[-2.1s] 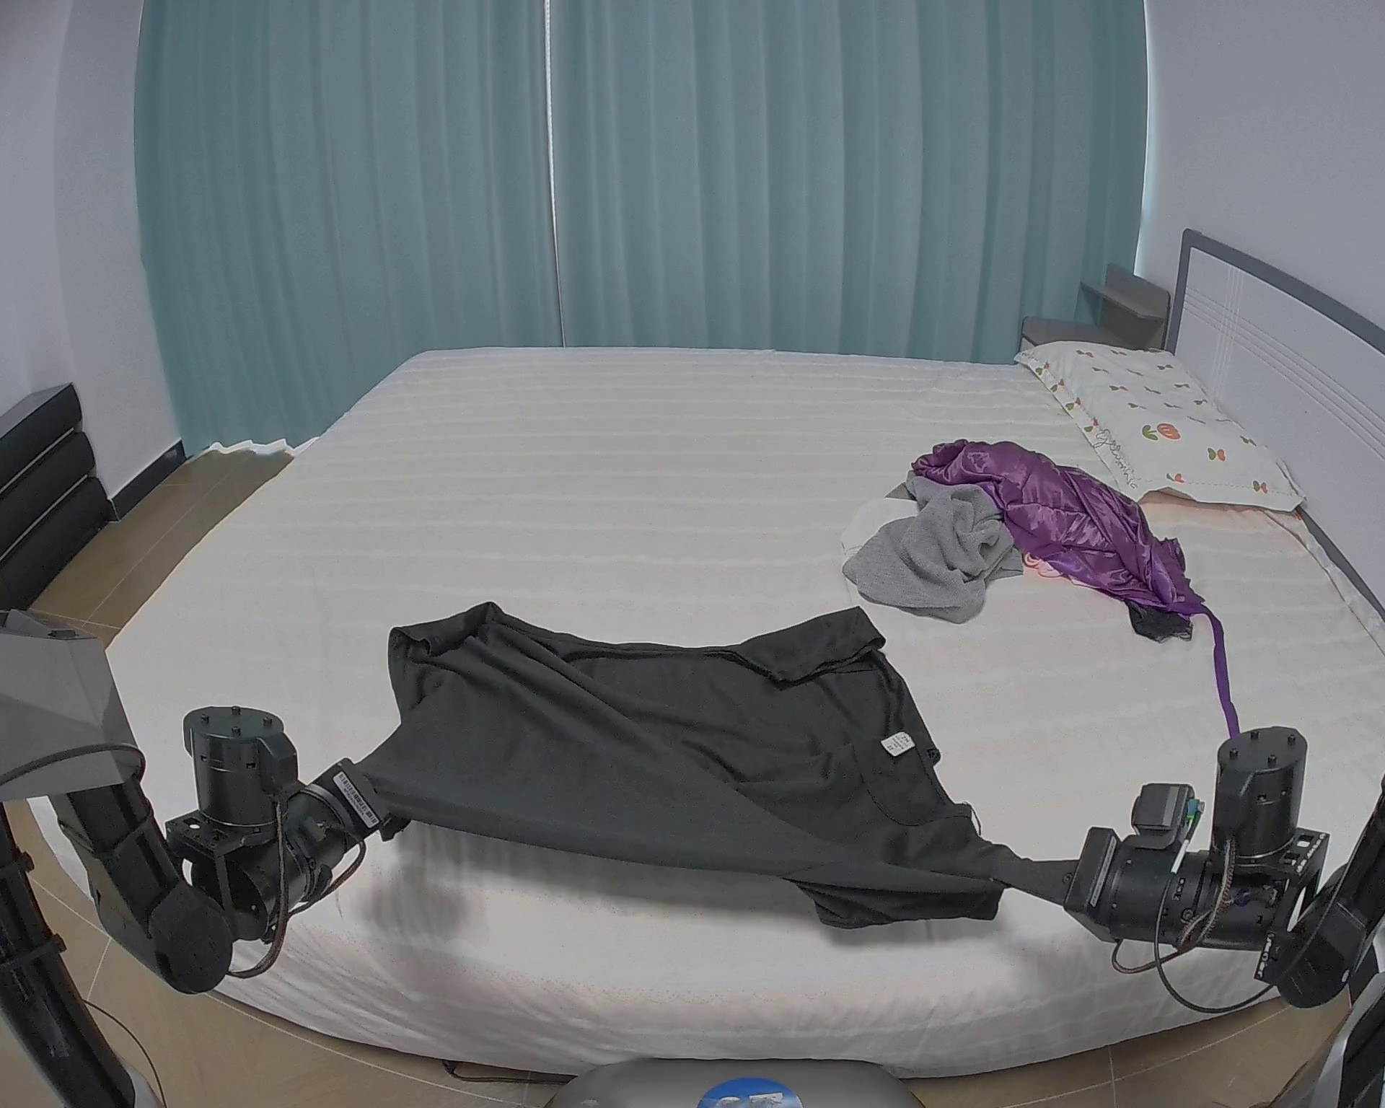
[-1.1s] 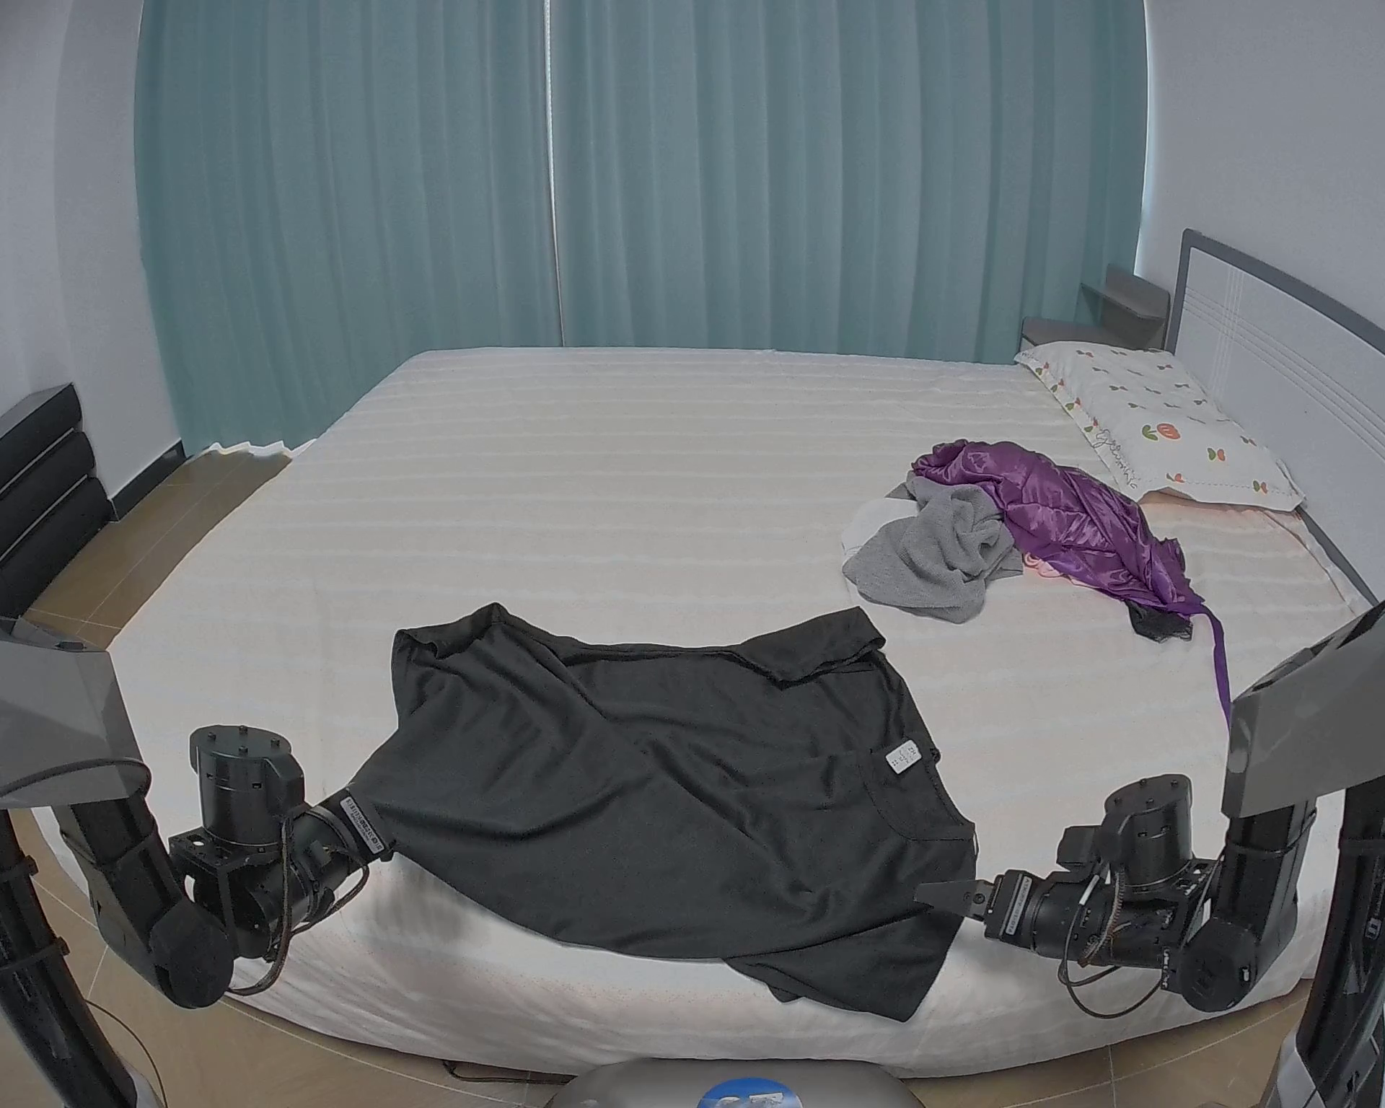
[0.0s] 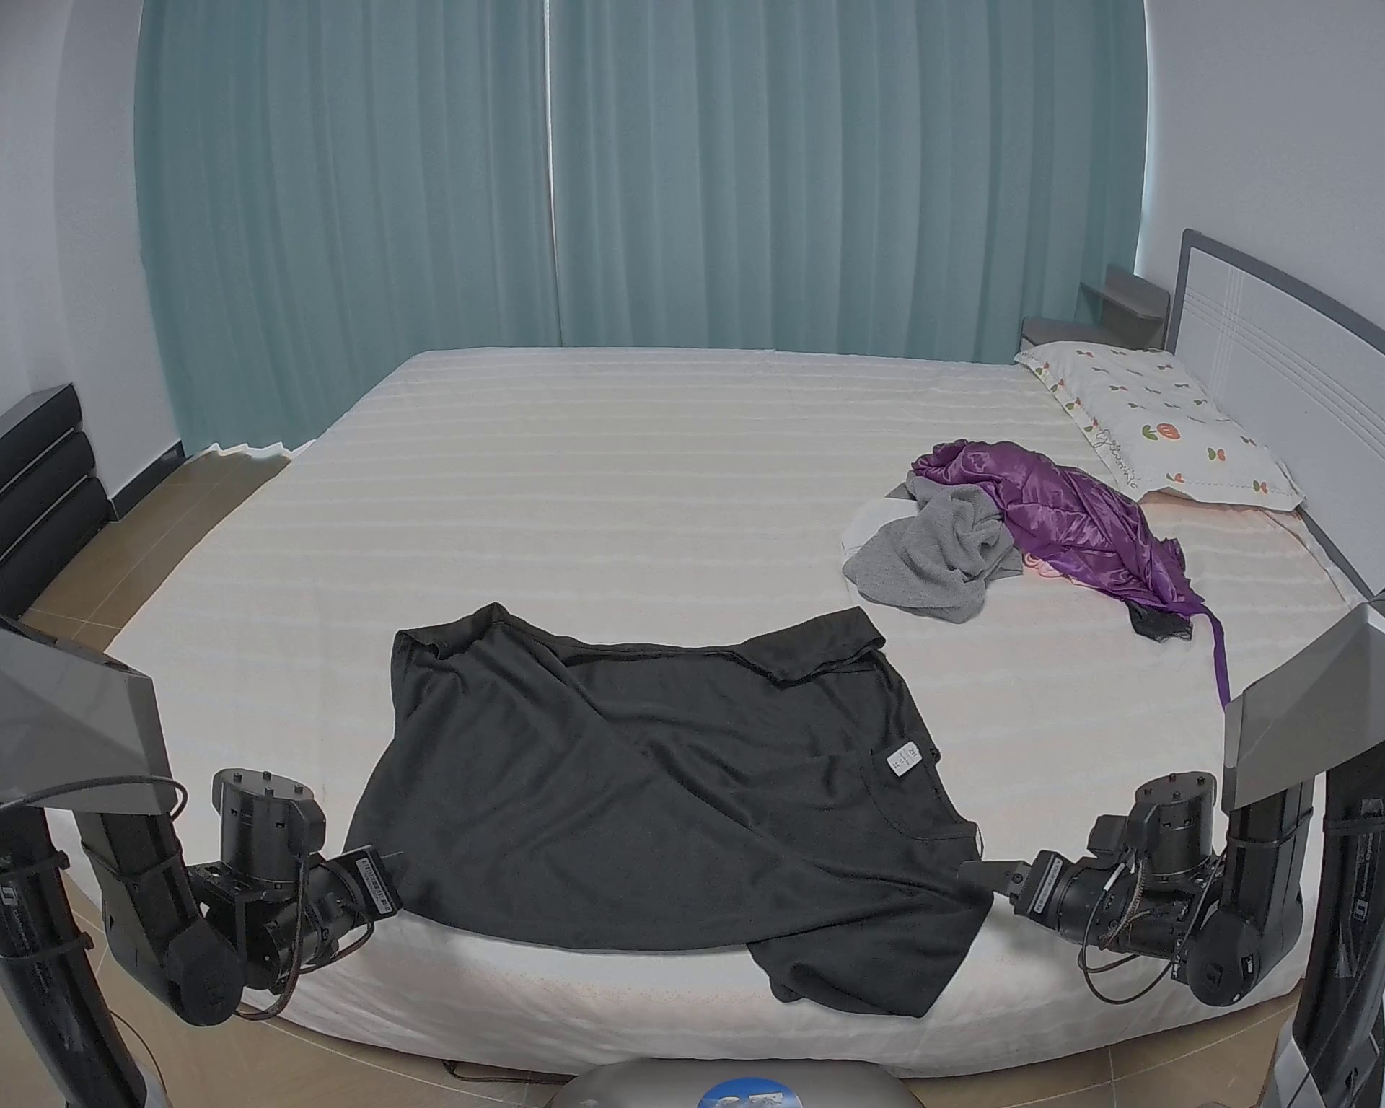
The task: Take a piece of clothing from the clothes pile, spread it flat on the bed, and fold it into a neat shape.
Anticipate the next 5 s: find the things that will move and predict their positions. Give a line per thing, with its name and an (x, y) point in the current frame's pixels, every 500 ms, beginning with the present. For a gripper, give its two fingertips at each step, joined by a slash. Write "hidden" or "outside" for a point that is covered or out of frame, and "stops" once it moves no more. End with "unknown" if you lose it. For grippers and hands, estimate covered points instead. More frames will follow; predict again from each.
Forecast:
robot's left gripper: (342, 878)/(399, 859) (336, 889)/(423, 856) (386, 926)/(476, 894) (398, 913)/(479, 866) (336, 846)/(416, 800) (316, 831)/(395, 786) (370, 820)/(374, 817) (446, 821)/(452, 819) (452, 829)/(533, 803) (408, 826)/(486, 779) (414, 866)/(475, 808)

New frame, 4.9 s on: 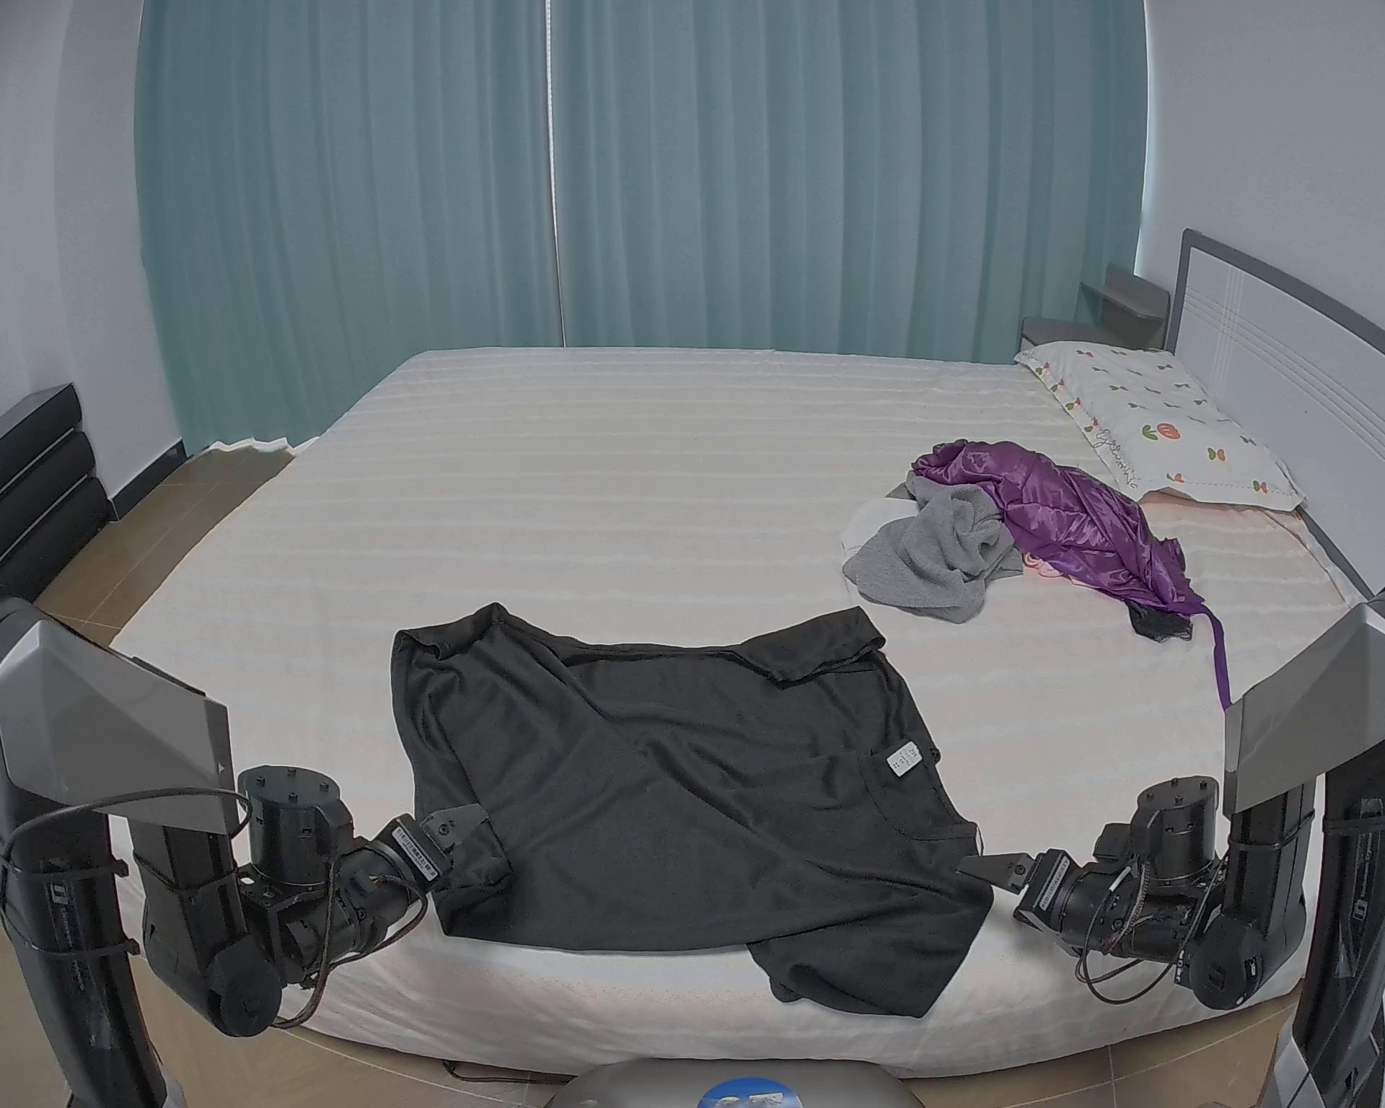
black T-shirt: (679, 799) (679, 799) (677, 799) (665, 797) (657, 796) (651, 796) (645, 796) stops
robot's left gripper: (414, 868)/(477, 810) (425, 861)/(477, 813) (404, 852)/(408, 849) (322, 853)/(326, 850) (264, 843)/(268, 841) (238, 845)/(242, 842) (261, 868)/(264, 865) (282, 853)/(286, 850) (291, 864)/(294, 861) (291, 870)/(295, 867) (292, 876)/(295, 873)
robot's right gripper: (965, 866)/(1018, 913) (965, 866)/(1017, 912) (964, 867)/(1016, 914) (963, 871)/(1015, 917) (953, 888)/(1008, 931) (912, 908)/(972, 942) (944, 880)/(948, 882) (924, 805)/(928, 808) (875, 764)/(930, 795) (916, 806)/(975, 840) (911, 874)/(969, 904)

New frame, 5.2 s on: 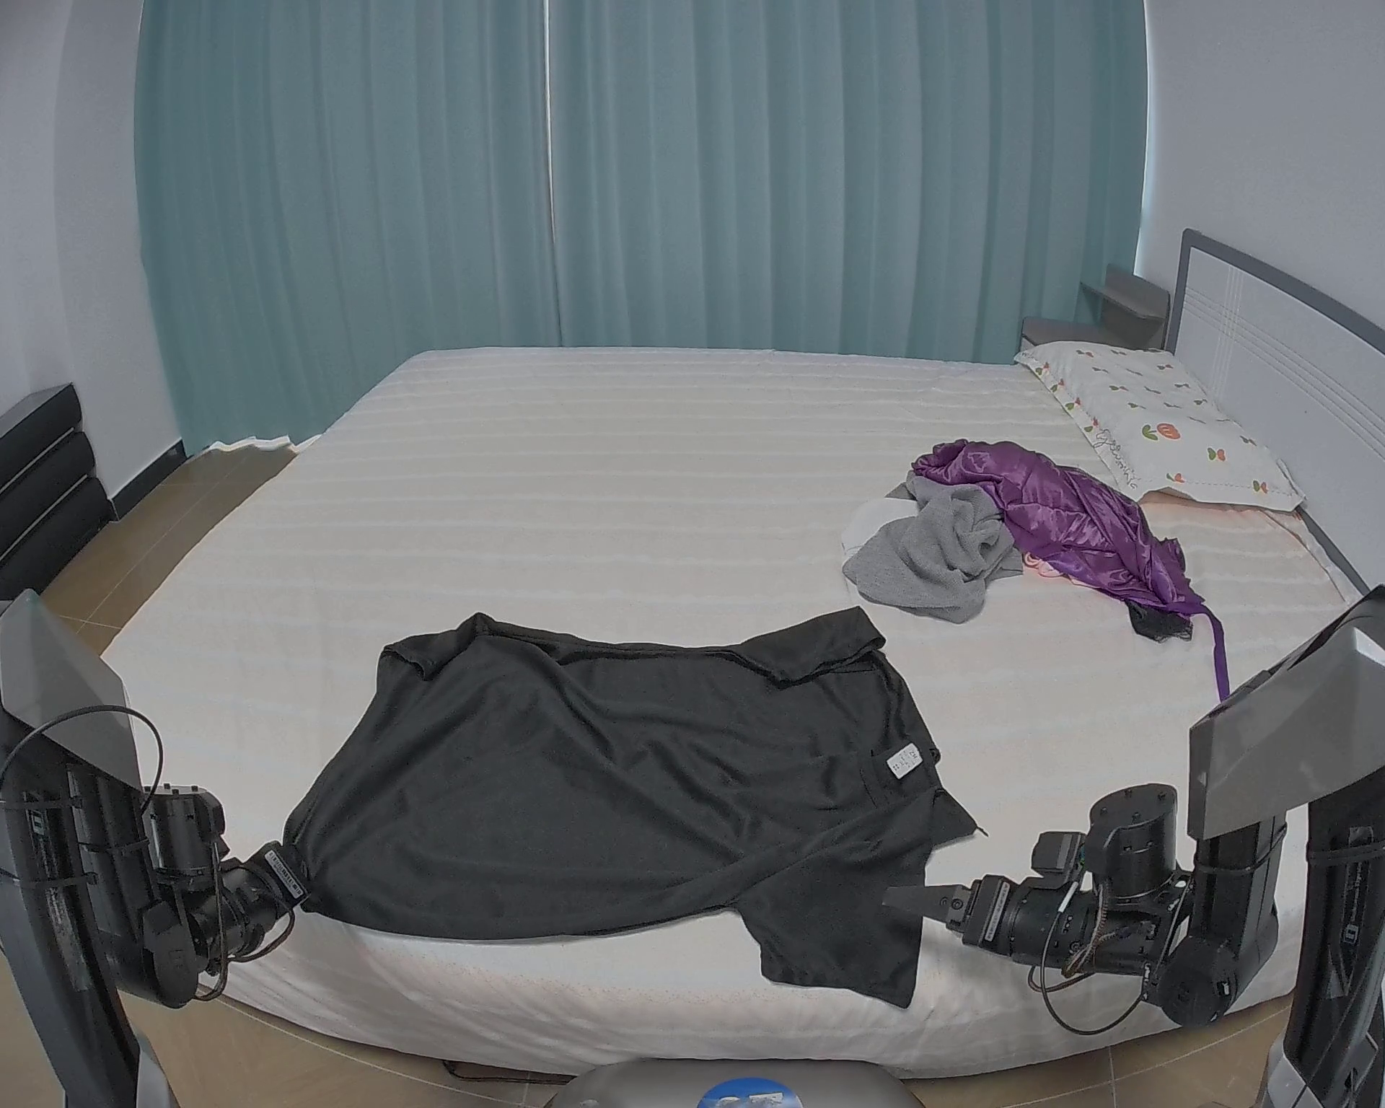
black T-shirt: (638, 792) (638, 792) (638, 792) (642, 794) (650, 802) (651, 808) (651, 809) (650, 809) (680, 809) (710, 822) (716, 851)
robot's left gripper: (292, 876)/(295, 873) (293, 876)/(296, 873) (293, 876)/(296, 873) (293, 880)/(296, 878) (291, 885)/(294, 882) (294, 896)/(298, 894) (258, 898)/(320, 851) (237, 869)/(287, 807) (245, 867)/(291, 803) (260, 866)/(309, 804) (297, 826)/(350, 768)
robot's right gripper: (891, 894)/(952, 920) (862, 886)/(924, 911) (869, 889)/(904, 901) (926, 911)/(929, 913) (954, 944)/(957, 945) (944, 975)/(947, 976) (926, 925)/(986, 947) (948, 868)/(999, 904) (955, 846)/(1002, 890) stops

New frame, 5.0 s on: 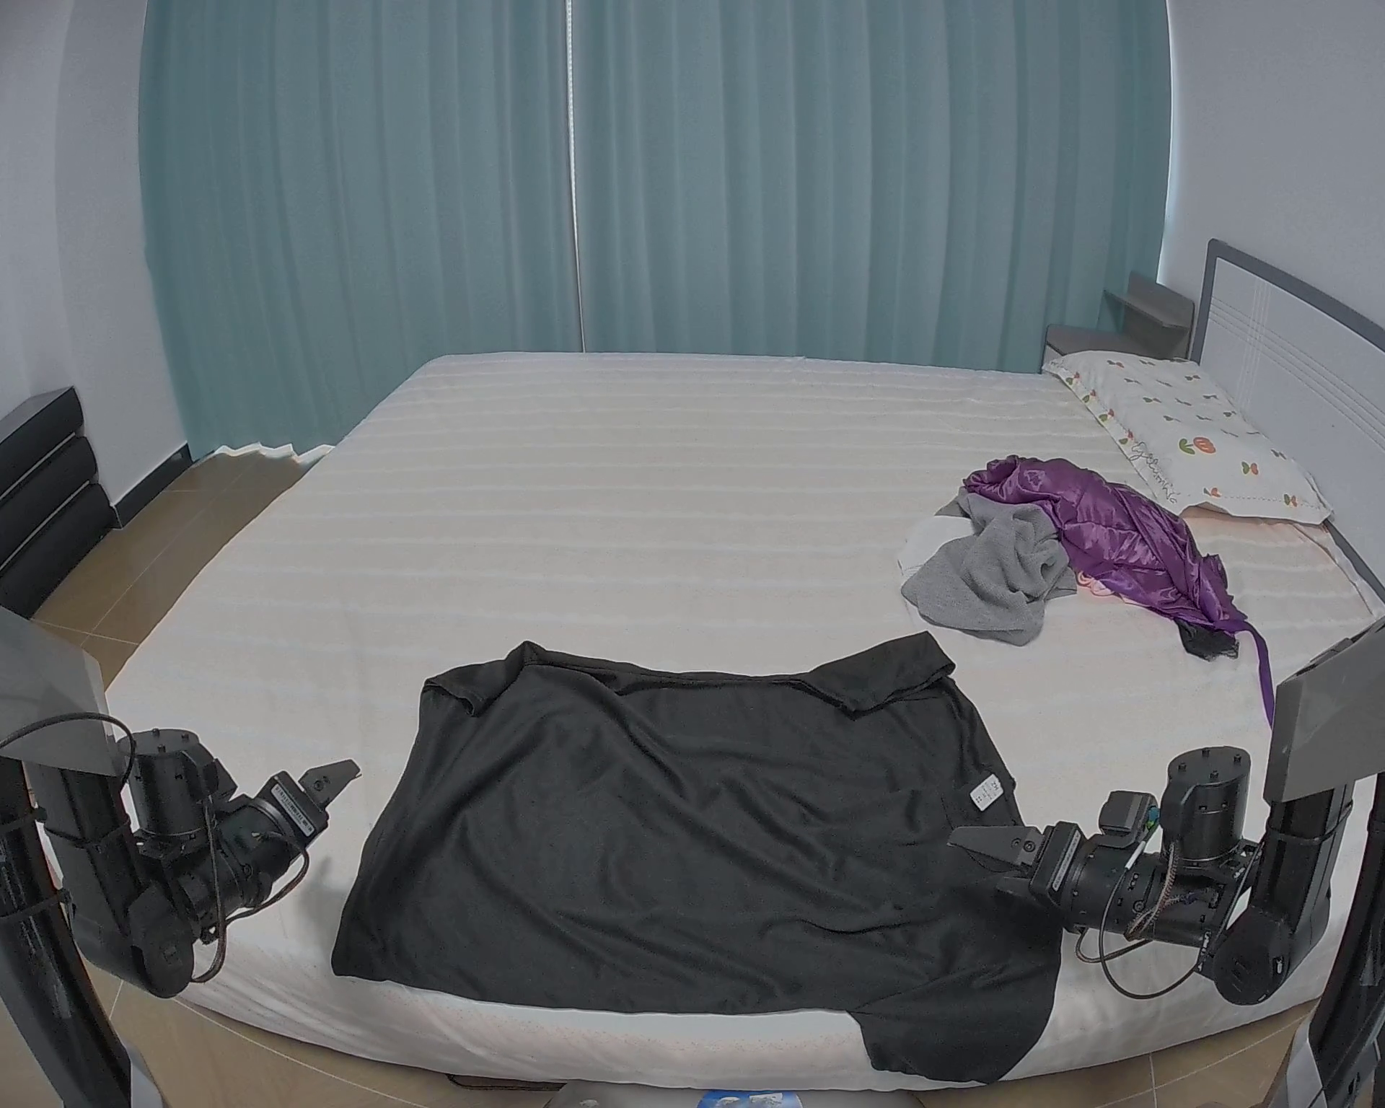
robot's left gripper: (297, 826)/(350, 768) (375, 750)/(437, 694) (482, 721)/(544, 661) (482, 688)/(539, 629) (420, 619)/(463, 555) (425, 643)/(466, 580) (446, 642)/(460, 622) (429, 600)/(432, 596) (422, 593)/(424, 589) (423, 604)/(425, 600) (427, 615)/(429, 611)
robot's right gripper: (956, 837)/(1003, 882) (959, 829)/(1005, 876) (964, 819)/(1008, 869) (963, 824)/(1007, 874) (963, 827)/(1007, 879) (962, 834)/(1006, 885) (961, 837)/(1005, 888) (972, 809)/(1018, 862) (965, 718)/(1013, 773) (931, 646)/(986, 697) (914, 666)/(972, 711)

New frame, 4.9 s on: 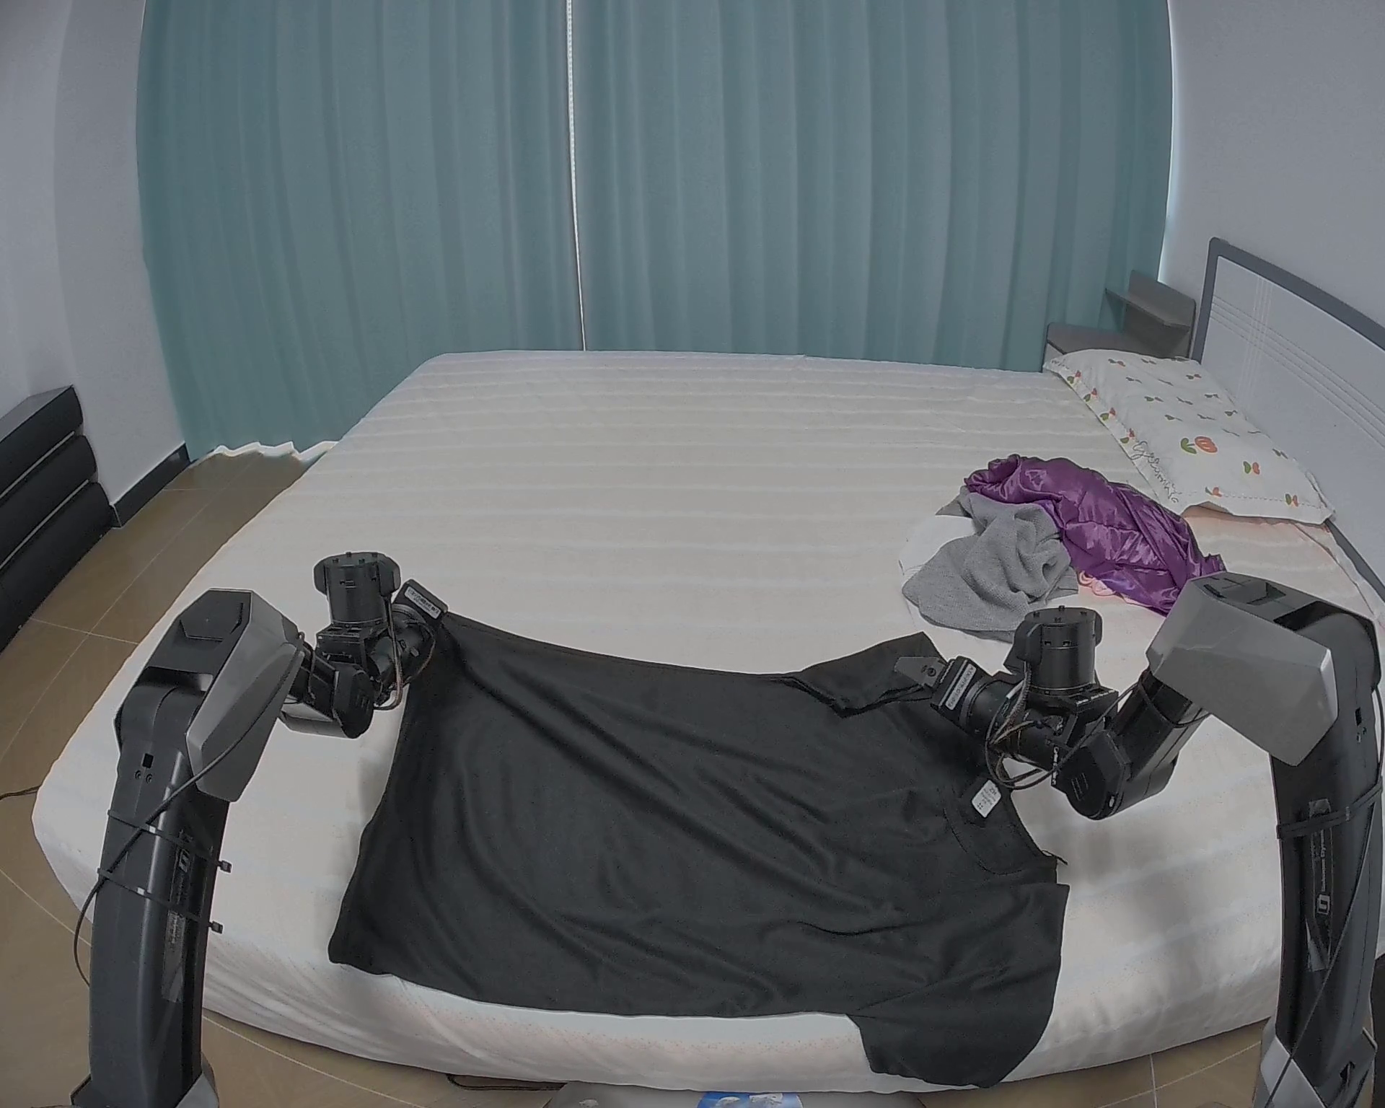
black T-shirt: (708, 844) (708, 844) (708, 844) (708, 844) (708, 844) (708, 844) (708, 833) (708, 820) (706, 809) stops
robot's left gripper: (427, 613)/(429, 609) (427, 619)/(430, 615) (428, 622)/(430, 618) (427, 621)/(430, 617) (427, 621)/(430, 617) (427, 620)/(430, 616) (425, 612)/(428, 608) (418, 596)/(420, 592) (419, 595)/(421, 592) (405, 581)/(408, 577) (407, 584)/(409, 580)
robot's right gripper: (908, 666)/(967, 711) (920, 665)/(978, 708) (911, 668)/(967, 709) (919, 654)/(974, 696) (933, 639)/(986, 683) (921, 677)/(953, 701) (956, 657)/(959, 660) (984, 598)/(987, 601) (976, 597)/(979, 600) (968, 579)/(971, 582) (961, 592)/(965, 595)

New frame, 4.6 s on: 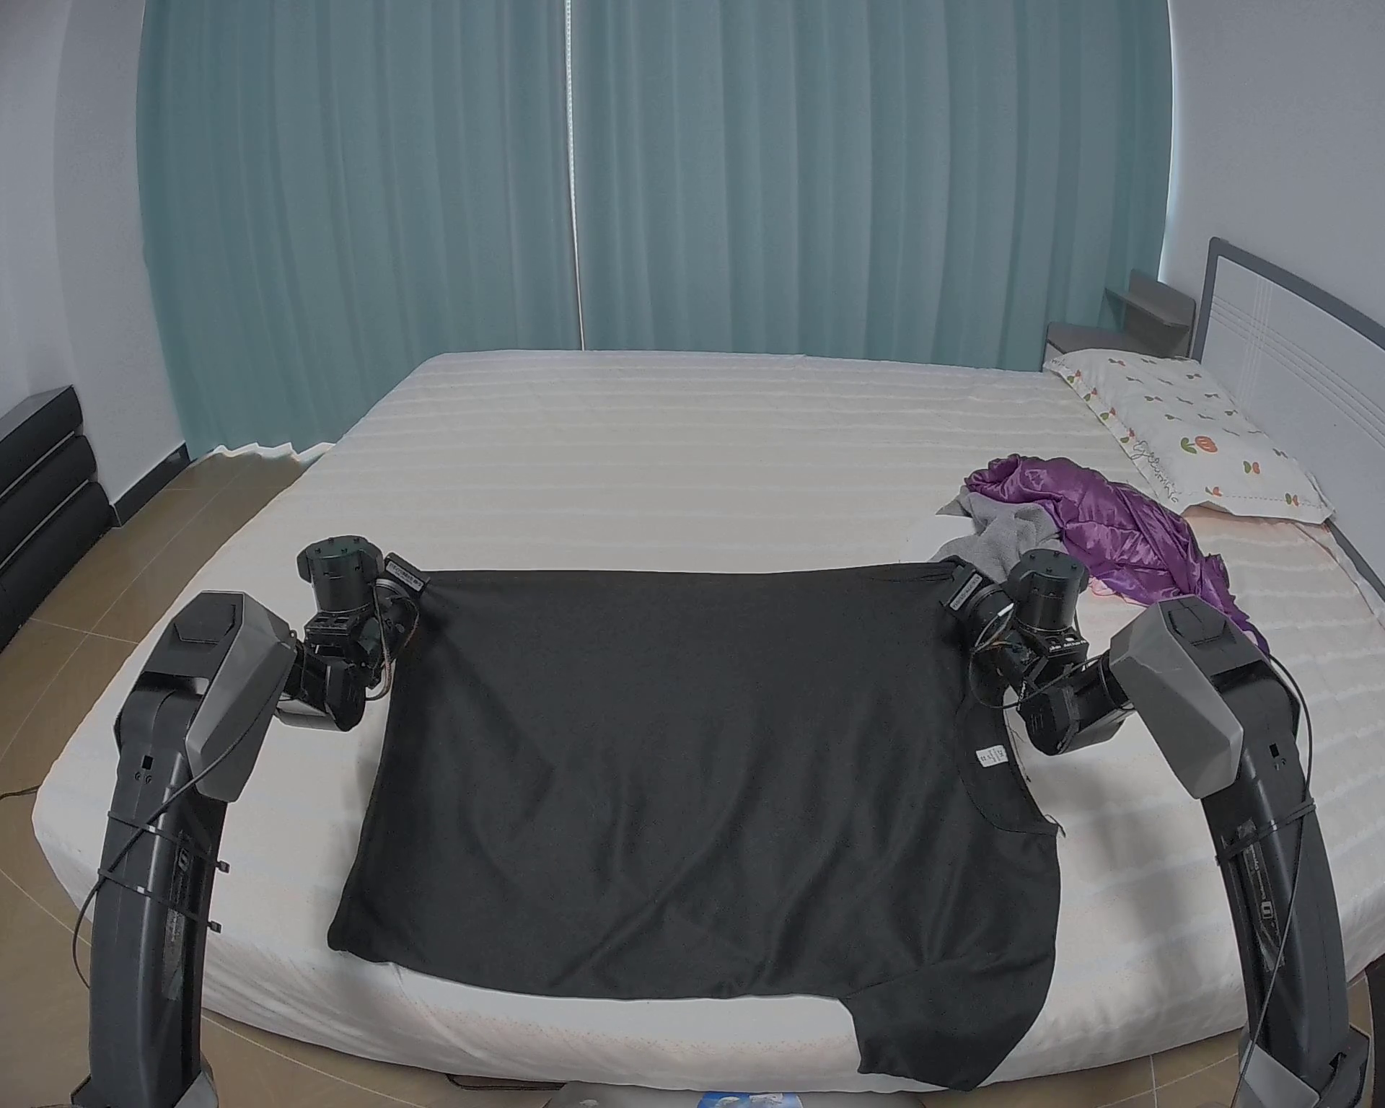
black T-shirt: (703, 799) (703, 805) (703, 811) (703, 818) (703, 818) (703, 818) (704, 797) (700, 773) stops
robot's left gripper: (403, 579)/(405, 575) (409, 587)/(411, 583) (419, 602)/(422, 597) (400, 638)/(439, 577) (375, 640)/(416, 573) (360, 746)/(409, 674) (361, 806)/(412, 733) (365, 814)/(416, 739) (356, 817)/(407, 742) (338, 876)/(396, 817) (317, 913)/(378, 866)
robot's right gripper: (968, 575)/(971, 577) (959, 597)/(963, 600) (950, 610)/(959, 616) (941, 592)/(998, 629) (980, 643)/(1036, 689) (1011, 722)/(1061, 776) (1020, 769)/(1063, 828) (1020, 776)/(1064, 835) (1018, 787)/(1063, 844) (1014, 794)/(1059, 851) (1011, 800)/(1057, 857)

